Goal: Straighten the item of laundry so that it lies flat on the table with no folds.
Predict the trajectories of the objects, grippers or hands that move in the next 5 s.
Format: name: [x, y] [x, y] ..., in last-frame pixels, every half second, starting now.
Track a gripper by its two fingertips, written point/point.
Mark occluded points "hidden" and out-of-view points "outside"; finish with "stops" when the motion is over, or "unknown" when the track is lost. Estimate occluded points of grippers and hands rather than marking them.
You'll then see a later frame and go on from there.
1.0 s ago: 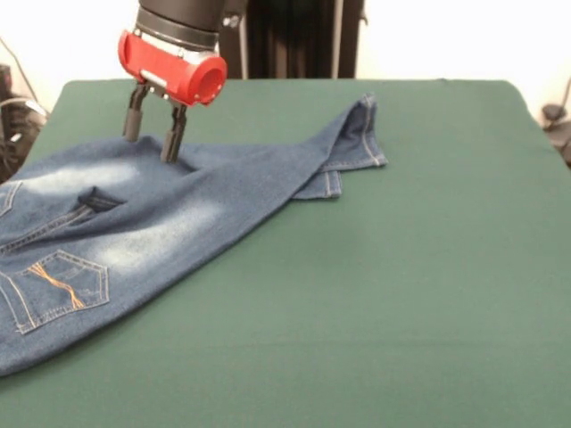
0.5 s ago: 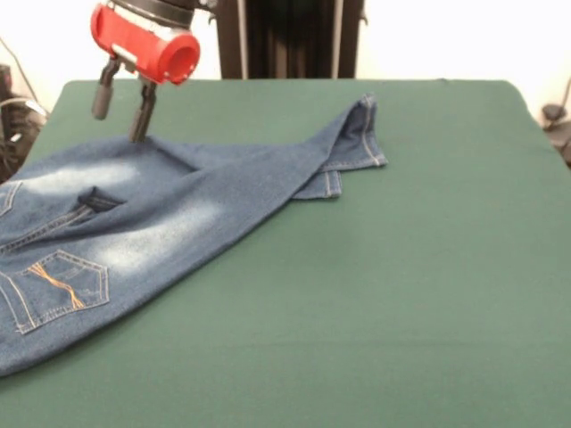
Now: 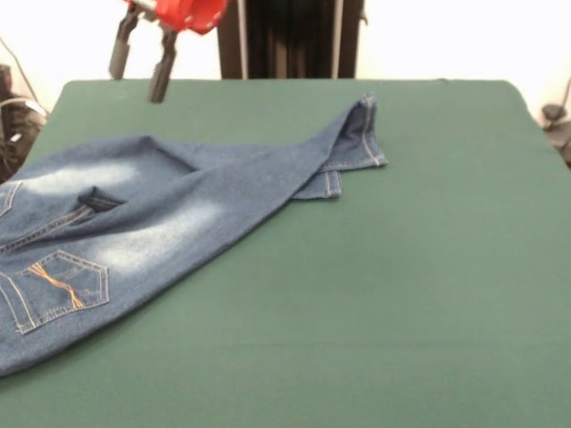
gripper: [156, 98]/[128, 80] [271, 94]/[237, 78] [313, 128]/[282, 111] [294, 164]/[270, 146] [267, 184]/[251, 165] [248, 200]/[235, 181] [246, 206]/[234, 187] [255, 203]/[240, 183] [281, 205]/[262, 185] [242, 212]/[242, 212] [187, 218]/[187, 218]

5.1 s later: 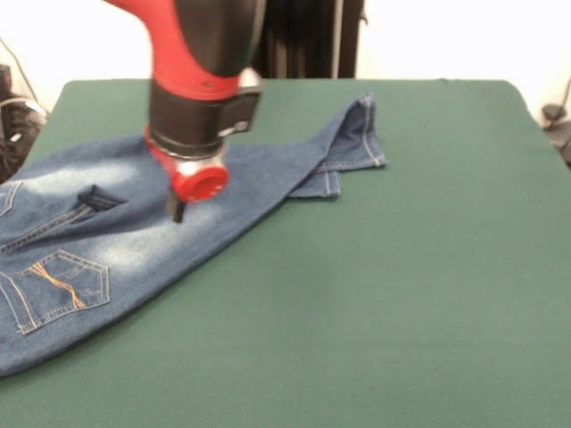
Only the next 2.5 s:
gripper: [176, 218]/[176, 218] [143, 221]/[143, 221] [118, 212]/[118, 212] [37, 171]/[37, 171] [20, 135]/[20, 135] [88, 129]/[88, 129]

